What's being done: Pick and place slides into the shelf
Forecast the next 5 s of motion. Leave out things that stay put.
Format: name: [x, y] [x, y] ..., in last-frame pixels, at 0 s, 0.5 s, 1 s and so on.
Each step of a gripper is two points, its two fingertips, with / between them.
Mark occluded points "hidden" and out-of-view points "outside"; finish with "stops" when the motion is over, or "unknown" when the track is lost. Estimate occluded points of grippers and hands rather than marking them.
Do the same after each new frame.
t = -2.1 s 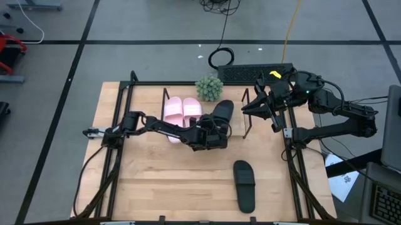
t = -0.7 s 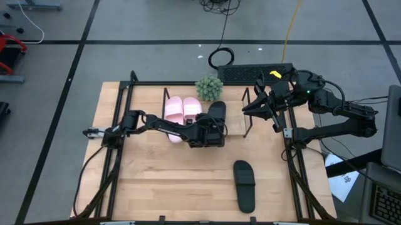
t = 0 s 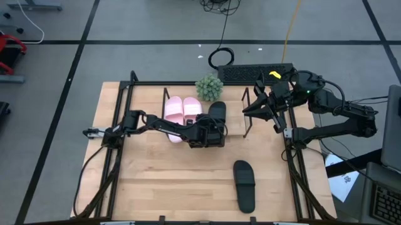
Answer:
robot's left gripper: [207, 116]/[211, 117] [207, 117]/[213, 118] [207, 116]/[213, 117] [208, 117]/[214, 118] [209, 117]/[215, 118] [209, 118]/[215, 119] [209, 121]/[215, 123] [210, 129]/[215, 132] [189, 132]/[194, 137] [176, 123]/[182, 128] [176, 121]/[181, 125]
robot's right gripper: [245, 114]/[244, 112] [245, 114]/[244, 112] [245, 114]/[244, 112] [245, 113]/[244, 111] [245, 113]/[244, 111] [245, 113]/[244, 111] [245, 114]/[244, 112] [244, 117]/[243, 115] [238, 145]/[237, 143] [222, 138]/[222, 136] [219, 124]/[219, 122]

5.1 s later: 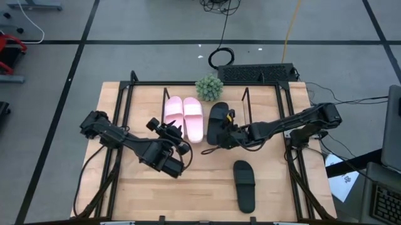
robot's right gripper: [219, 124]/[219, 122] [219, 127]/[219, 126] [223, 125]/[223, 124] [223, 126]/[223, 122] [221, 126]/[221, 120] [220, 126]/[220, 120] [220, 122]/[219, 116] [217, 123]/[217, 117] [217, 119]/[217, 113] [218, 118]/[218, 112] [216, 115]/[216, 112]

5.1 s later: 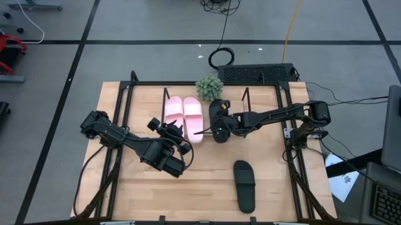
robot's left gripper: [177, 120]/[182, 125] [177, 120]/[182, 125] [177, 120]/[182, 125] [177, 120]/[182, 125] [177, 121]/[182, 125] [177, 121]/[183, 126] [177, 121]/[183, 126] [177, 123]/[182, 127] [178, 125]/[184, 129] [180, 127]/[186, 132] [181, 127]/[186, 132]
robot's right gripper: [216, 115]/[216, 113] [215, 114]/[215, 114] [213, 113]/[213, 113] [211, 114]/[211, 114] [210, 116]/[210, 115] [209, 118]/[209, 114] [210, 120]/[210, 114] [220, 136]/[220, 130] [243, 167]/[242, 160] [251, 180]/[250, 173] [250, 185]/[250, 179]

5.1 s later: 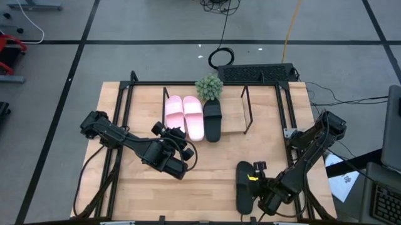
black slide sandal: [246, 187] [246, 187] [246, 187] [246, 187] [246, 187] [247, 185] [248, 182] [247, 181] [247, 179] [246, 180] [243, 171]
robot's right gripper: [251, 185]/[250, 180] [252, 188]/[252, 183] [254, 187]/[253, 182] [252, 189]/[252, 184] [252, 186]/[252, 180] [254, 177]/[255, 172] [250, 176]/[251, 171] [248, 173]/[249, 168] [247, 170]/[248, 165] [246, 169]/[246, 169] [244, 159]/[244, 159]

